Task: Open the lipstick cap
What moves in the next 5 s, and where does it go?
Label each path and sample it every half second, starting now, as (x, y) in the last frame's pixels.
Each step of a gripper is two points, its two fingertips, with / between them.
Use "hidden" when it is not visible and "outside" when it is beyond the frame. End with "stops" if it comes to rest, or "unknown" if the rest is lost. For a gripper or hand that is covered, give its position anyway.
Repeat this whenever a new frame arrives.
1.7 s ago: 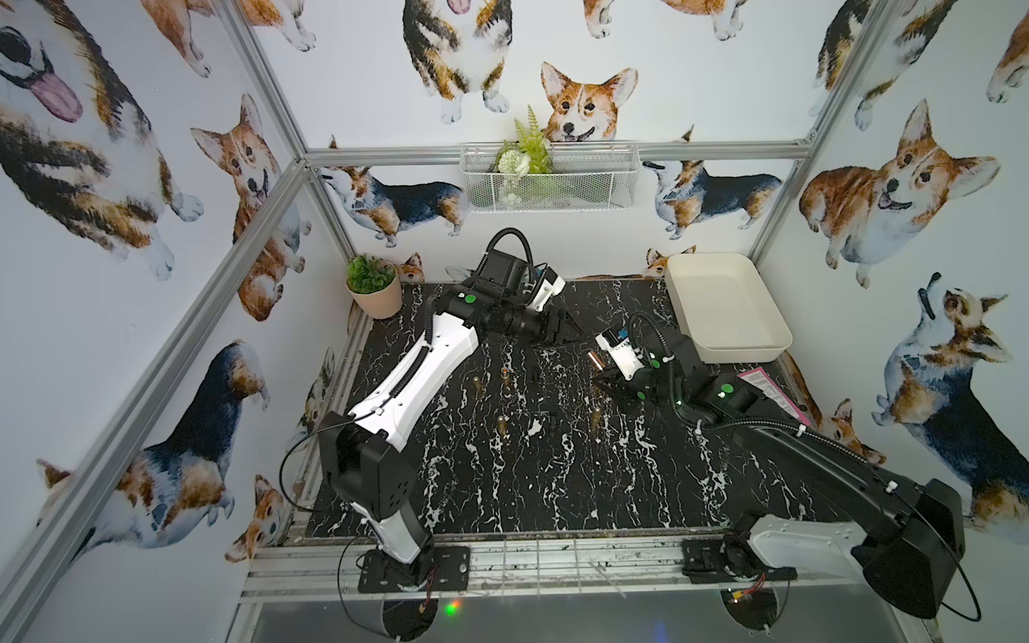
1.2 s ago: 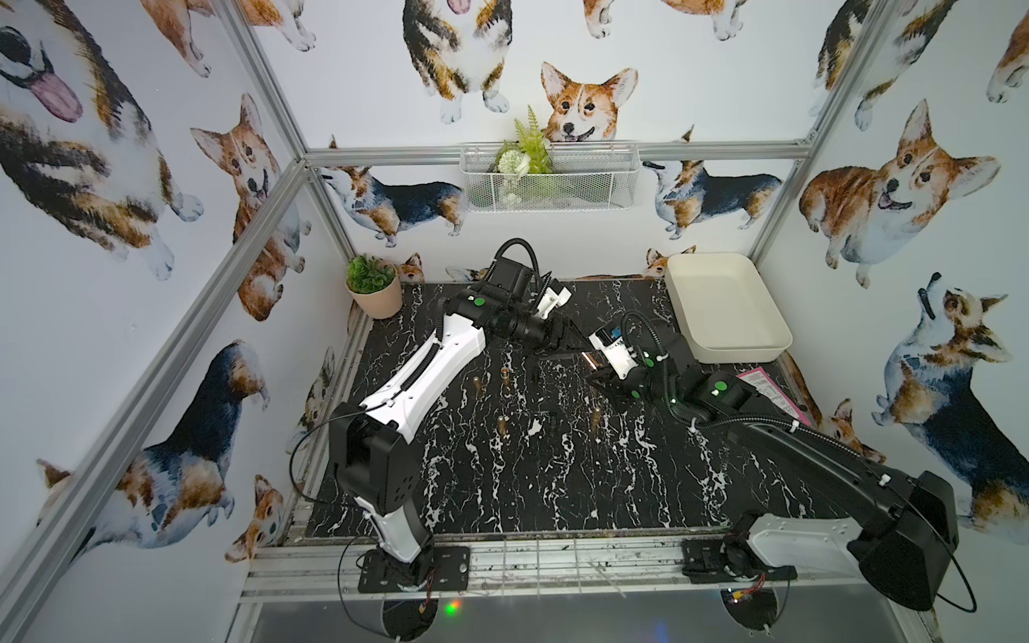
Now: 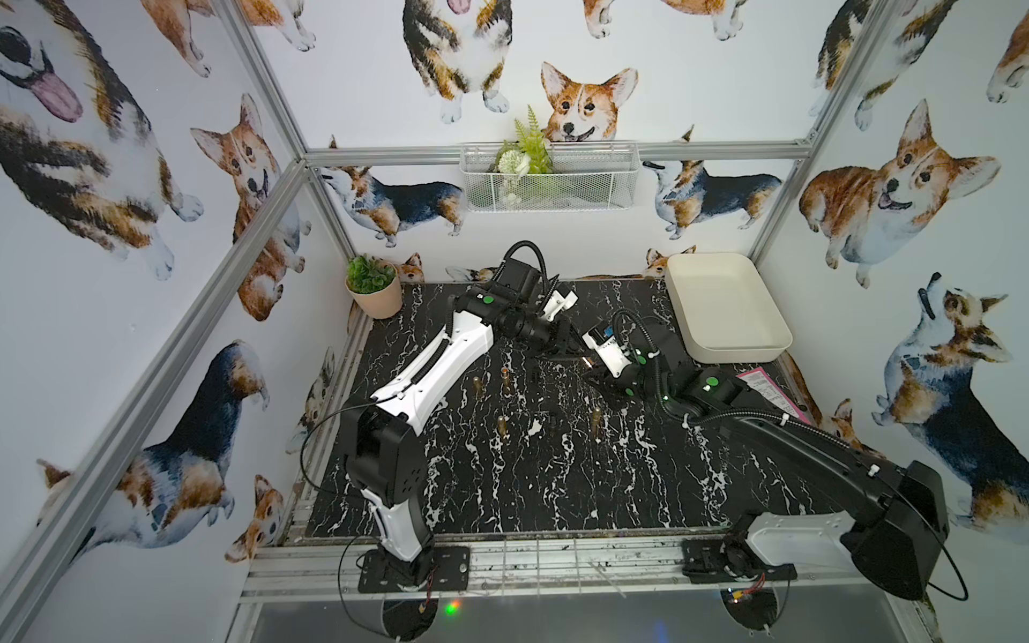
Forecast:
rose gold lipstick cap: (587, 362) (587, 362) (587, 362) (587, 362) (586, 361) (585, 360) (576, 350) (565, 348) (561, 357) hidden hidden
left gripper: (580, 358)/(588, 352) (581, 358)/(588, 353) (582, 358)/(588, 353) (582, 358)/(588, 354) (581, 358)/(588, 354) (581, 357)/(587, 354) (570, 348)/(576, 345) (560, 347)/(567, 344) (556, 357)/(564, 356) stops
right gripper: (587, 370)/(595, 365) (587, 370)/(595, 365) (587, 370)/(595, 365) (587, 370)/(595, 365) (585, 371)/(597, 364) (584, 371)/(598, 363) (599, 376)/(615, 366) (617, 381)/(633, 370) (628, 384)/(642, 373) stops

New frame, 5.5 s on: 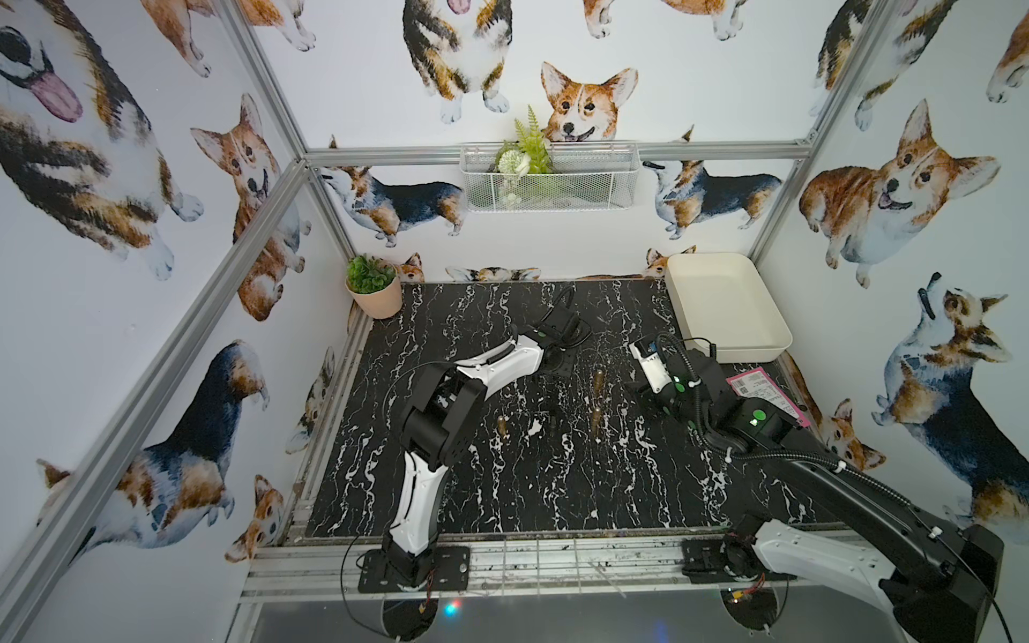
left gripper: (550, 365)/(564, 365) (549, 360)/(568, 361) (577, 360)/(596, 362) (589, 371)/(609, 374) (590, 375)/(608, 378) (591, 375)/(606, 378) (593, 376)/(604, 378) (593, 375)/(603, 377) (598, 368)/(607, 367) stops

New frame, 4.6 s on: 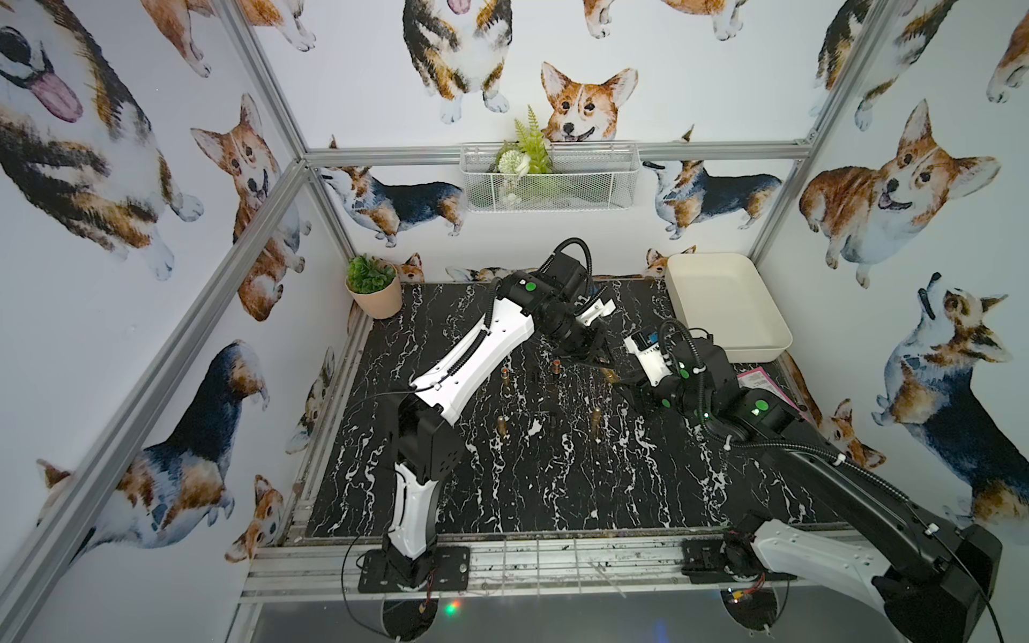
gold lipstick base: (606, 367) (606, 365) (605, 363) (598, 353) hidden hidden hidden hidden hidden (585, 371) (585, 371)
gold lipstick cap: (611, 376) (611, 375) (611, 373) (614, 375) (639, 371) (658, 372) (659, 376) (657, 377) (655, 377) (652, 375) (637, 372)
left gripper: (603, 367)/(609, 363) (603, 365)/(609, 362) (602, 363)/(608, 360) (594, 352)/(600, 349) (587, 351)/(595, 350) (586, 359)/(594, 359) (583, 365)/(591, 365) (581, 365)/(591, 365) (579, 360)/(592, 361) (579, 355)/(595, 356) (590, 352)/(602, 349)
right gripper: (613, 386)/(627, 375) (607, 384)/(620, 376) (608, 383)/(618, 377) (613, 385)/(621, 381) (636, 383)/(646, 379) (653, 384)/(664, 381) (654, 389)/(665, 385) (652, 390)/(663, 386) (651, 390)/(662, 386) (647, 388)/(658, 385) (633, 384)/(644, 381)

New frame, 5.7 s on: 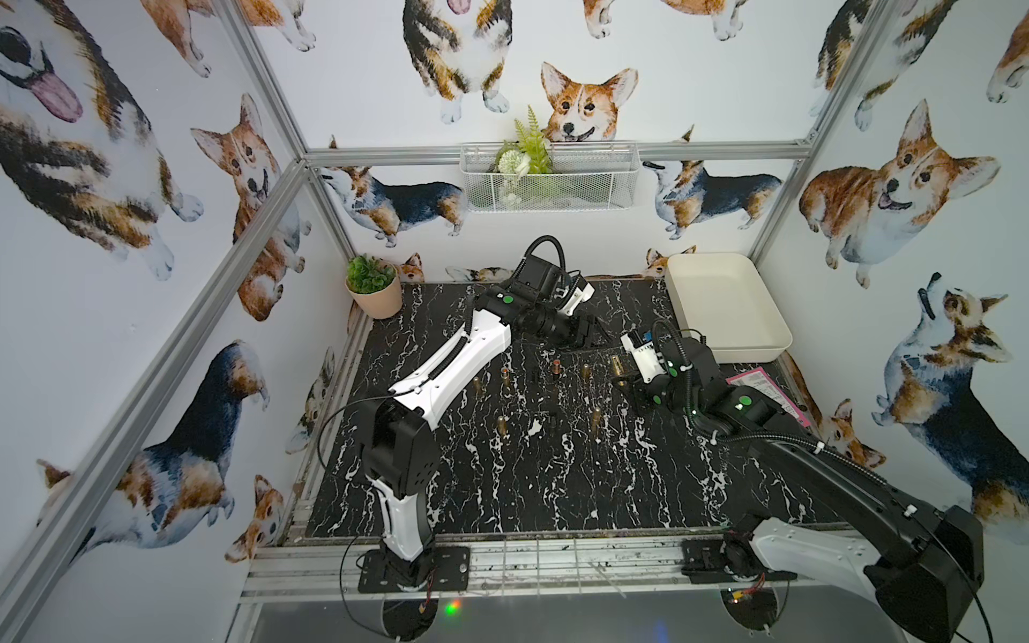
gold lipstick cap: (617, 367) (613, 367) (613, 367) (613, 367) (613, 367) (612, 366) (611, 365) (609, 363) (593, 352) hidden hidden
left gripper: (605, 347)/(613, 339) (611, 359)/(620, 353) (609, 362)/(618, 357) (608, 365)/(617, 361) (608, 364)/(616, 361) (607, 361)/(615, 358) (606, 360)/(614, 357) (605, 359)/(613, 355) (590, 349)/(598, 346) (599, 361)/(607, 360) (602, 367)/(610, 367)
right gripper: (614, 378)/(624, 375) (611, 376)/(621, 373) (611, 376)/(619, 373) (611, 376)/(619, 373) (610, 376)/(619, 373) (609, 377)/(619, 372) (608, 378)/(621, 371) (606, 379)/(622, 370) (631, 381)/(645, 371) (660, 394)/(667, 382) (666, 399)/(672, 387)

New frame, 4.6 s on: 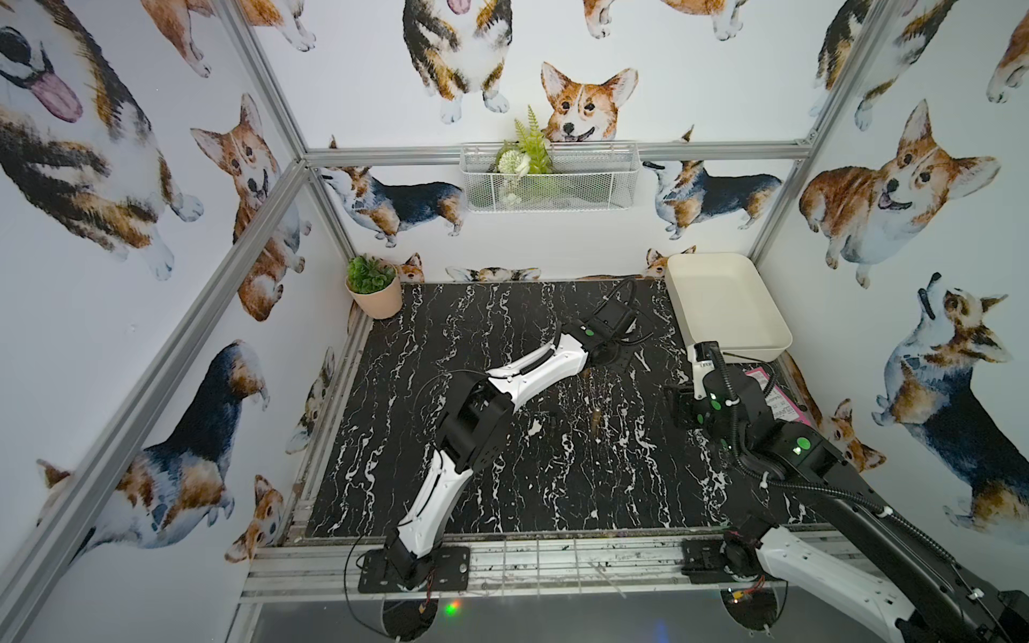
left gripper: (601, 363)/(609, 363) (602, 368)/(610, 368) (602, 371)/(612, 371) (601, 371)/(614, 372) (598, 368)/(615, 370) (592, 366)/(609, 366) (580, 376)/(598, 373) (584, 405)/(602, 405) (589, 417)/(608, 418) stops
right gripper: (666, 397)/(672, 384) (667, 400)/(672, 387) (667, 401)/(671, 388) (666, 400)/(670, 387) (666, 400)/(671, 387) (658, 392)/(664, 379) (636, 376)/(644, 364) (642, 380)/(648, 366) (653, 383)/(658, 368) stops

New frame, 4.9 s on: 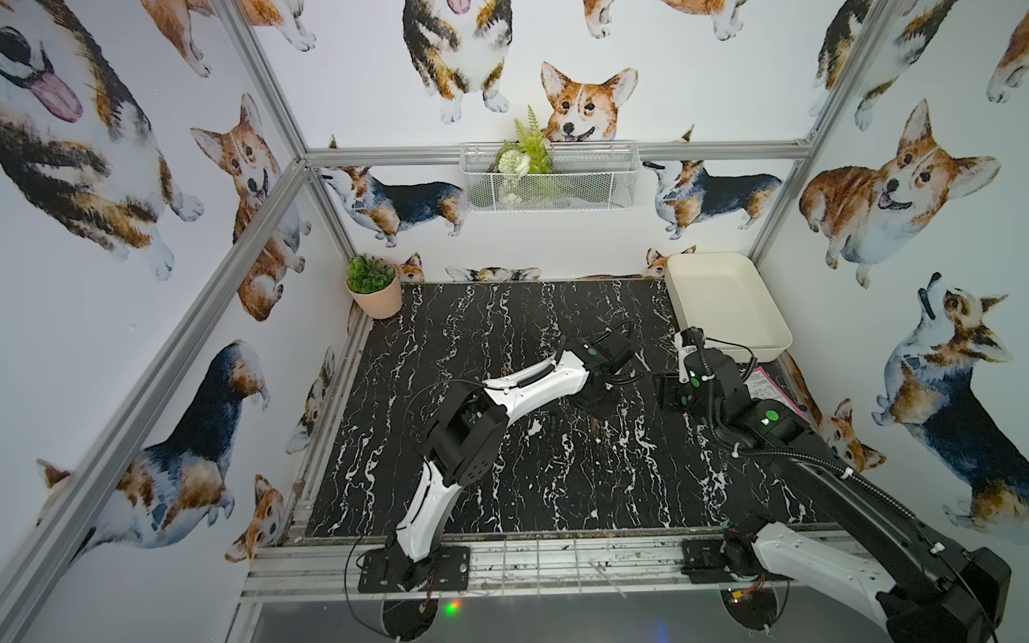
gold lipstick base: (597, 416) (597, 416) (597, 413) (597, 395) (589, 366) (601, 369) (605, 366) (605, 363) (600, 358) (590, 349) (580, 379)
gold lipstick cap: (597, 424) (596, 424) (595, 420) (597, 403) (593, 375) (607, 377) (610, 375) (611, 374) (612, 374) (616, 378) (645, 371)
left gripper: (590, 418)/(606, 420) (592, 416)/(603, 418) (592, 413)/(601, 414) (592, 397)/(601, 397) (585, 366)/(593, 364) (596, 369)/(604, 365) (600, 366)/(608, 362) (601, 363)/(609, 359) (596, 358)/(603, 353) (585, 347)/(592, 344) (576, 379)/(585, 378)
right gripper: (653, 386)/(658, 373) (653, 386)/(658, 373) (653, 386)/(658, 373) (651, 387)/(658, 373) (625, 392)/(638, 381) (612, 390)/(625, 379) (608, 387)/(621, 377) (608, 384)/(618, 377) (611, 384)/(620, 380) (616, 389)/(625, 384) (641, 383)/(653, 379)

